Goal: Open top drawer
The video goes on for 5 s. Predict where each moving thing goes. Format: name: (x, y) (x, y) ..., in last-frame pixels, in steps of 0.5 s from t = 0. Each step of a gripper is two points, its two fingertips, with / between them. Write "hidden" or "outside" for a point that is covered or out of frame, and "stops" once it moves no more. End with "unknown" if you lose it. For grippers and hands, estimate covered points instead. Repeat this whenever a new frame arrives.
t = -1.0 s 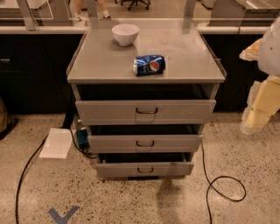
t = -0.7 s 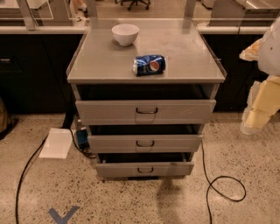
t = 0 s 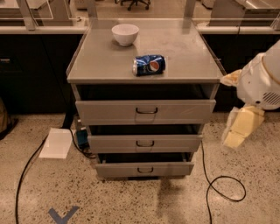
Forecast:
white gripper with yellow fingers: (221, 81)/(227, 145) (198, 95)/(197, 154) (183, 102)/(179, 154) (172, 105)/(167, 151) (169, 105)/(163, 150) (166, 102)/(161, 146) (161, 94)/(158, 136) (158, 90)/(156, 131) (159, 93)/(157, 131) (161, 97)/(159, 136) (162, 101)/(160, 140)

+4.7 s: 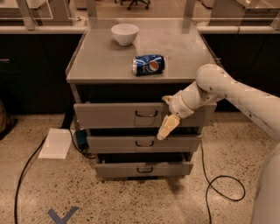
grey drawer with metal handle: (145, 102) (146, 105) (146, 108) (147, 113) (147, 122) (147, 122) (147, 124) (147, 128) (147, 131) (147, 135) (147, 141)
white gripper with yellow fingers: (162, 98)/(160, 138) (162, 102)/(160, 141) (163, 106)/(161, 144) (165, 113)/(163, 150) (170, 124)/(167, 163) (169, 126)/(167, 166) (169, 131)/(166, 175) (173, 138)/(170, 182) (178, 144)/(174, 189) (180, 149)/(177, 197) (186, 158)/(185, 205)

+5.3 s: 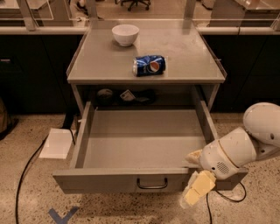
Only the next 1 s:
grey drawer with metal handle: (147, 141) (147, 143) (148, 149)
white gripper with yellow fingers: (185, 158)/(184, 205) (190, 166)/(190, 213) (199, 179)/(205, 222)

